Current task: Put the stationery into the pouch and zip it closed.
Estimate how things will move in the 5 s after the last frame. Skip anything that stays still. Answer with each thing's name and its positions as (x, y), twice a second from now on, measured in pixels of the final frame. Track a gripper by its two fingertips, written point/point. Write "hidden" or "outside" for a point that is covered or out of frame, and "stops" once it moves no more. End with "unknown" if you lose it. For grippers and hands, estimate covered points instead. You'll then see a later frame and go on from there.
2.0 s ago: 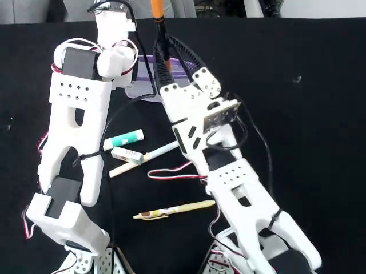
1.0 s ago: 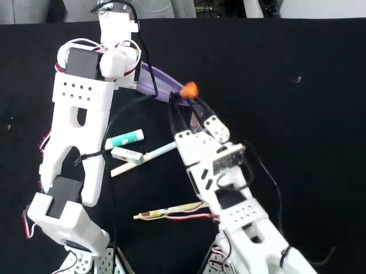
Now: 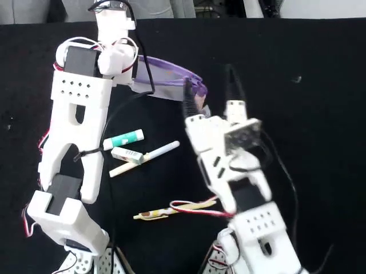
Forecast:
purple mesh pouch: (164, 79) (155, 75) (140, 69) (125, 64) (118, 62) (118, 62) (118, 62) (118, 62) (117, 60) (117, 59) (120, 60)
yellow pen: (174, 210) (174, 210) (174, 210) (174, 210) (175, 212) (176, 220) (176, 220) (177, 222) (174, 215) (178, 212) hidden
left gripper: (127, 68)/(132, 68) (116, 66)/(121, 66) (100, 63)/(104, 63) (83, 60)/(88, 59) (76, 59)/(81, 58) (76, 59)/(81, 58) (76, 59)/(81, 58) (76, 59)/(81, 58) (75, 57)/(80, 56) (75, 56)/(79, 55) (80, 55)/(85, 55)
right gripper: (188, 78)/(229, 64) (209, 113)/(253, 93) (202, 148)/(234, 123) (182, 181)/(197, 154) (172, 213)/(177, 179) (173, 221)/(176, 190) (171, 217)/(172, 182) (174, 231)/(171, 200) (174, 221)/(172, 207) (175, 216)/(174, 208) (182, 190)/(184, 183)

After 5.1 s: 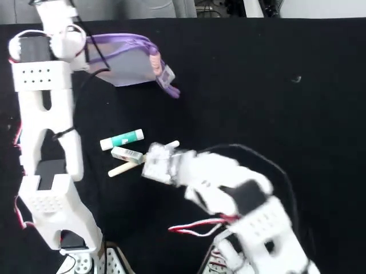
purple mesh pouch: (121, 60) (133, 63) (145, 66) (155, 69) (155, 70) (155, 69) (154, 69) (149, 68) (135, 65) (111, 60) (87, 57)
orange and black pen: hidden hidden hidden hidden (149, 77) (148, 76) (146, 74) (141, 73) (127, 69) hidden hidden
yellow pen: hidden hidden hidden (187, 58) (176, 58) (164, 64) (152, 72) (142, 74) hidden hidden hidden
left gripper: (81, 55)/(86, 55) (94, 58)/(99, 58) (107, 61)/(112, 61) (117, 63)/(122, 63) (119, 64)/(123, 64) (118, 64)/(123, 64) (116, 63)/(121, 63) (112, 62)/(117, 62) (98, 58)/(103, 58) (75, 55)/(79, 54) (52, 53)/(56, 51)
right gripper: (184, 184)/(187, 177) (182, 140)/(189, 134) (180, 95)/(192, 90) (177, 60)/(192, 56) (167, 61)/(180, 57) (158, 65)/(176, 56) (150, 72)/(178, 54) (163, 66)/(193, 48) (169, 94)/(199, 72) (157, 138)/(178, 112) (145, 170)/(154, 142)

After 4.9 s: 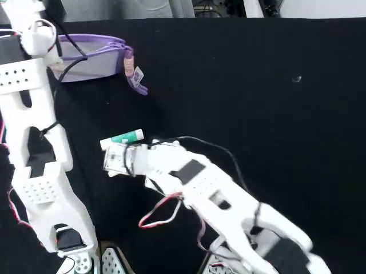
purple mesh pouch: (89, 57) (79, 56) (79, 56) (79, 56) (92, 59) (114, 64) (136, 70) (145, 72) (146, 71) (148, 71) (119, 65)
cream and pale blue pen: (144, 159) (144, 159) (144, 160) (144, 161) (157, 140) (180, 105) (204, 70) (201, 56) (182, 55) (162, 54) (126, 58)
left gripper: (54, 53)/(58, 51) (44, 53)/(49, 51) (44, 53)/(49, 51) (44, 53)/(49, 51) (57, 54)/(62, 53) (79, 57)/(84, 56) (102, 59)/(106, 59) (111, 60)/(116, 60) (113, 60)/(117, 60) (114, 60)/(119, 60) (85, 57)/(90, 56)
right gripper: (145, 170)/(156, 142) (145, 168)/(143, 146) (145, 167)/(143, 151) (144, 166)/(143, 156) (155, 144)/(158, 137) (174, 107)/(184, 102) (193, 71)/(209, 68) (190, 56)/(208, 54) (173, 56)/(189, 54) (155, 56)/(170, 53) (145, 93)/(160, 82)

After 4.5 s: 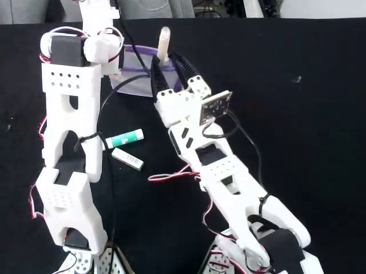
purple mesh pouch: (148, 71) (119, 65) (90, 59) (62, 53) (62, 53) (64, 53) (92, 57) (113, 62) (122, 64) (132, 66) (133, 67)
cream and pale blue pen: (162, 54) (126, 58) (89, 63) (53, 67) (53, 67) (55, 67) (82, 72) (103, 77) (112, 79) (122, 80) (124, 81)
white eraser: (128, 159) hidden hidden hidden hidden hidden hidden hidden hidden (135, 49) (134, 47)
left gripper: (114, 60)/(119, 60) (85, 57)/(90, 56) (56, 53)/(60, 53) (26, 50)/(31, 49) (26, 50)/(31, 49) (29, 50)/(33, 49) (58, 51)/(63, 50) (80, 53)/(84, 53) (89, 55)/(94, 54) (98, 56)/(103, 56) (100, 56)/(104, 56)
right gripper: (155, 56)/(170, 53) (145, 93)/(160, 82) (135, 129)/(150, 111) (125, 166)/(140, 140) (125, 167)/(138, 147) (125, 161)/(131, 151) (135, 120)/(143, 111) (140, 88)/(149, 80) (134, 73)/(145, 65) (128, 58)/(142, 50) (126, 51)/(147, 39)

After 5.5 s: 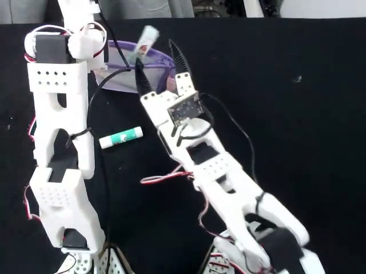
purple mesh pouch: (134, 67) (130, 66) (82, 60) (31, 55) (21, 56) (37, 57) (52, 57) (101, 64) (134, 74) (140, 77) (140, 75)
cream and pale blue pen: (124, 81) (121, 81) (71, 75) (20, 72) (11, 73) (26, 73) (40, 73) (88, 80) (121, 90) (126, 92) (126, 91)
white eraser: (144, 45) (133, 70) hidden hidden hidden hidden hidden hidden hidden hidden hidden
green and white glue stick: (121, 138) (121, 138) (121, 138) (121, 138) (121, 138) hidden hidden (194, 45) (198, 37) (191, 52) (178, 51)
left gripper: (100, 56)/(104, 56) (95, 55)/(100, 55) (48, 52)/(52, 51) (0, 54)/(2, 52) outside outside (17, 52)/(21, 50) (65, 54)/(70, 53) (102, 60)/(106, 60) (108, 62)/(113, 62) (108, 60)/(112, 60)
right gripper: (138, 58)/(170, 39) (148, 57)/(183, 35) (138, 84)/(171, 58) (124, 127)/(144, 99) (120, 146)/(128, 120) (126, 124)/(134, 104) (132, 102)/(140, 89) (183, 66)/(194, 57) (190, 48)/(209, 42) (181, 63)/(201, 55) (166, 57)/(187, 50)

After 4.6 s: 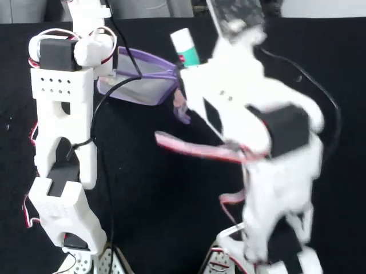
green and white glue stick: (189, 56) (175, 49) (161, 42) (146, 44) (144, 39) (144, 37) (133, 67) stops
left gripper: (108, 62)/(113, 62) (108, 60)/(112, 60) (107, 58)/(112, 58) (102, 56)/(106, 56) (104, 56)/(109, 56) (104, 56)/(109, 56) (103, 56)/(108, 56) (101, 56)/(105, 56) stops
right gripper: (179, 67)/(198, 59) (163, 54)/(184, 47) (147, 41)/(169, 35) (136, 45)/(154, 39) (135, 41)/(153, 37) (135, 39)/(153, 34) (136, 41)/(166, 25) (156, 37)/(188, 24) (183, 45)/(219, 33) (176, 76)/(206, 63) (170, 92)/(194, 80)

